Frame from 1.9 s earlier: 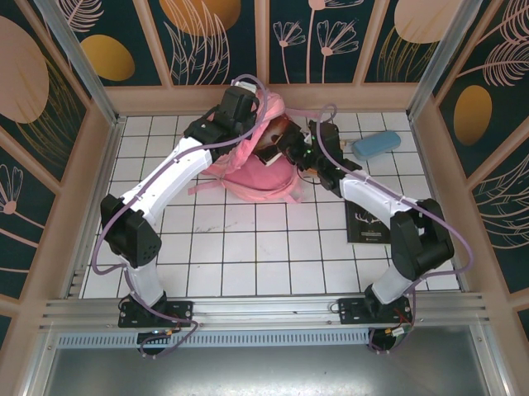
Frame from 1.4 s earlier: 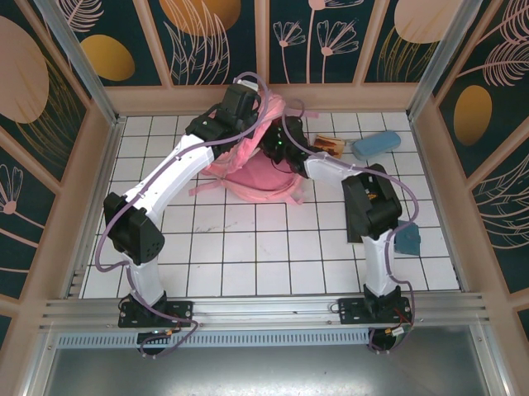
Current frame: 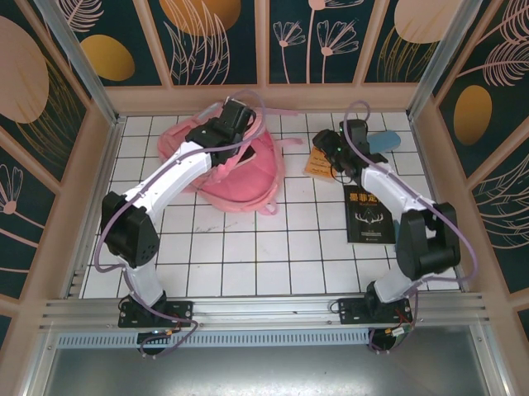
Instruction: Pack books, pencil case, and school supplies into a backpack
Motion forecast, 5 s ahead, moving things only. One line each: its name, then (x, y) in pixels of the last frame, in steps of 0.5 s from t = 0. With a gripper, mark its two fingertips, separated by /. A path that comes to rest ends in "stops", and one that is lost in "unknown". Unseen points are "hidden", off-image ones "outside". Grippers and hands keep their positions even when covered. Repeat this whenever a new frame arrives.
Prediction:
orange paperback book: (325, 158) (325, 158) (321, 164) (314, 174) (308, 184) (305, 188) (304, 188) (298, 177) (289, 158) (280, 146) (272, 144)
robot's left gripper: (208, 125)/(209, 125) (204, 131)/(234, 134) (215, 133)/(244, 129) (247, 142)/(267, 138) (276, 166)/(288, 163) (279, 185)/(285, 184) (281, 185)/(284, 184) (280, 184)/(285, 184) (253, 147)/(270, 140) (240, 152)/(255, 139) (237, 142)/(251, 129)
robot's right gripper: (320, 138)/(333, 151) (310, 139)/(327, 148) (298, 157)/(314, 163) (305, 168)/(321, 176) (316, 179)/(325, 183) (315, 181)/(323, 184) (315, 182)/(321, 184) (317, 179)/(318, 179) (314, 156)/(314, 156) (293, 131)/(294, 131) (285, 135)/(285, 135)

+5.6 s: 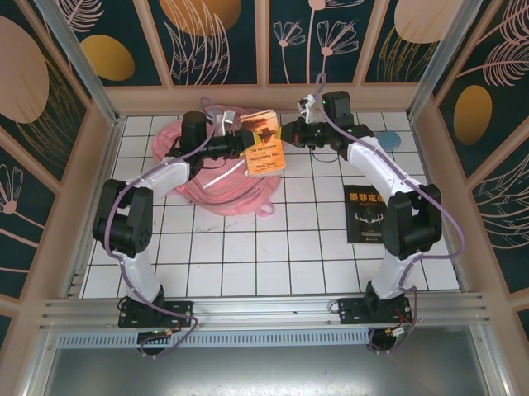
orange paperback book: (263, 143) (255, 126) (247, 109) (246, 106) (259, 119) (298, 126) (309, 132) (309, 134) (309, 137) (310, 140) (287, 150)
robot's left gripper: (251, 139)/(256, 132) (244, 126)/(246, 123) (231, 103)/(231, 99) (231, 101)/(231, 96) (232, 115)/(233, 98) (216, 155)/(233, 143) (226, 160)/(246, 162) (229, 164)/(244, 169) (226, 163)/(243, 171) (229, 155)/(231, 157) (214, 119)/(215, 119)
robot's right gripper: (278, 133)/(278, 133) (283, 130)/(297, 139) (273, 120)/(276, 137) (265, 112)/(264, 124) (272, 124)/(272, 127) (313, 128)/(315, 131) (320, 135)/(323, 138) (320, 137)/(322, 140) (320, 137)/(322, 140) (320, 141)/(323, 145) (311, 145)/(314, 147)

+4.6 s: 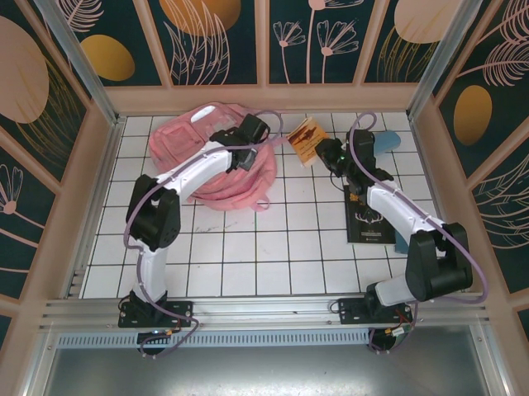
pink backpack: (214, 156) (218, 152) (222, 151) (224, 152) (226, 153) (226, 157) stops
orange paperback book: (310, 141) (282, 152) (264, 159) hidden hidden hidden hidden hidden hidden hidden hidden
black book with gold title: (369, 214) (369, 214) (369, 214) (369, 214) (369, 214) (369, 214) (369, 214) (367, 213) (360, 210) (332, 198) (334, 199)
robot's left gripper: (226, 147)/(228, 147) (214, 118)/(216, 118) (216, 116)/(218, 116) (213, 113)/(214, 113) (213, 113)/(215, 113) (213, 115)/(215, 115) (220, 131)/(232, 133) (217, 135)/(245, 134) (215, 132)/(246, 129) (226, 136)/(256, 133) (244, 138)/(271, 137)
robot's right gripper: (320, 143)/(323, 146) (301, 148)/(303, 151) (264, 151)/(267, 154) (240, 136)/(242, 138) (233, 131)/(239, 138) (254, 139)/(263, 146) (322, 151)/(337, 164) (345, 191)/(366, 206) (331, 196)/(350, 211) (313, 183)/(330, 198) (346, 192)/(362, 205)

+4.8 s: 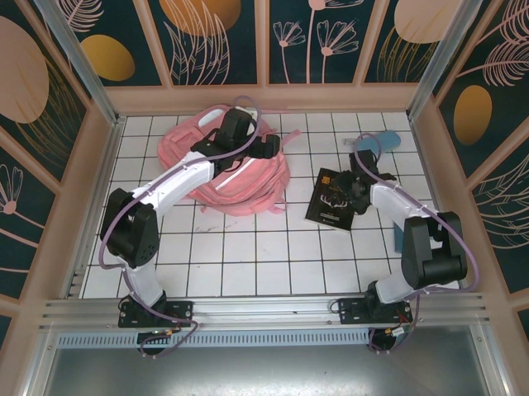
black book with gold title: (334, 199) (333, 199) (318, 191) (311, 191) (309, 191) (317, 185) (323, 177) (317, 170) (303, 169) (299, 172) (310, 181)
robot's left gripper: (234, 135)/(264, 134) (257, 148)/(277, 147) (285, 167)/(295, 167) (296, 184)/(298, 184) (295, 183)/(297, 183) (295, 180)/(303, 181) (259, 135)/(278, 132) (255, 152)/(273, 141) (237, 150)/(256, 136) (238, 158)/(257, 147) (262, 164)/(280, 157)
robot's right gripper: (340, 184)/(357, 200) (344, 200)/(357, 208) (333, 196)/(340, 199) (326, 196)/(332, 198) (326, 191)/(329, 193) (327, 186)/(327, 186) (332, 157)/(332, 157) (312, 135)/(312, 135) (291, 146)/(291, 146) (306, 162)/(324, 169) (310, 172)/(333, 182)

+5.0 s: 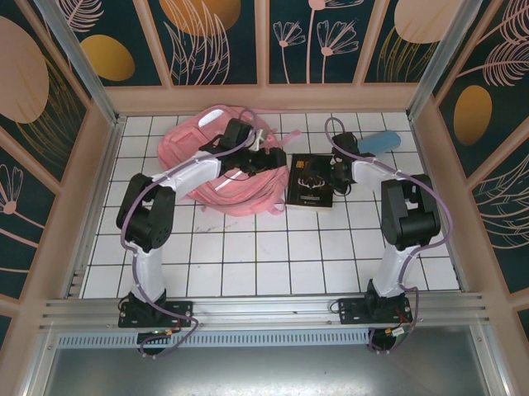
black book with gold title: (310, 181) (311, 182) (310, 182) (308, 182) (309, 183) (309, 183) (308, 180) (317, 170) (287, 150) (266, 152) (250, 159)
robot's left gripper: (261, 164)/(280, 157) (290, 177)/(297, 175) (292, 185)/(297, 184) (292, 185)/(296, 184) (291, 185)/(295, 184) (291, 185)/(295, 184) (292, 181)/(299, 180) (259, 140)/(278, 131) (246, 153)/(263, 139) (196, 146)/(211, 128) (205, 163)/(219, 149)
robot's right gripper: (310, 173)/(332, 182) (320, 177)/(334, 183) (321, 179)/(333, 184) (323, 180)/(327, 181) (320, 181)/(336, 186) (322, 186)/(331, 189) (328, 181)/(328, 181) (327, 154)/(327, 154) (301, 128)/(301, 128) (254, 129)/(254, 129) (268, 157)/(280, 160)

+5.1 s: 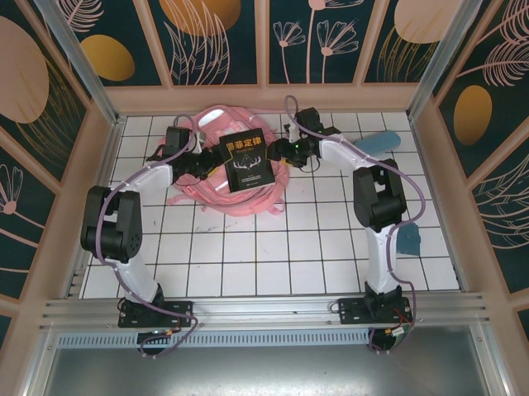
black book with gold title: (247, 160) (248, 161) (250, 159) (248, 145) (240, 135) (236, 134) (241, 135) (274, 136) (307, 138) (327, 140) (327, 142)
robot's left gripper: (209, 166)/(222, 153) (218, 173)/(227, 165) (229, 166)/(232, 162) (230, 152)/(231, 149) (224, 138)/(224, 135) (222, 137)/(221, 134) (220, 138)/(220, 135) (210, 147)/(216, 130) (230, 156)/(249, 151) (242, 167)/(257, 171) (245, 164)/(252, 166)
robot's right gripper: (269, 156)/(283, 159) (267, 160)/(276, 162) (269, 160)/(277, 162) (276, 155)/(294, 163) (267, 140)/(274, 159) (253, 134)/(256, 151) (253, 137)/(253, 145) (265, 137)/(267, 139) (325, 133)/(327, 136) (332, 145)/(334, 147) (333, 147)/(335, 149)

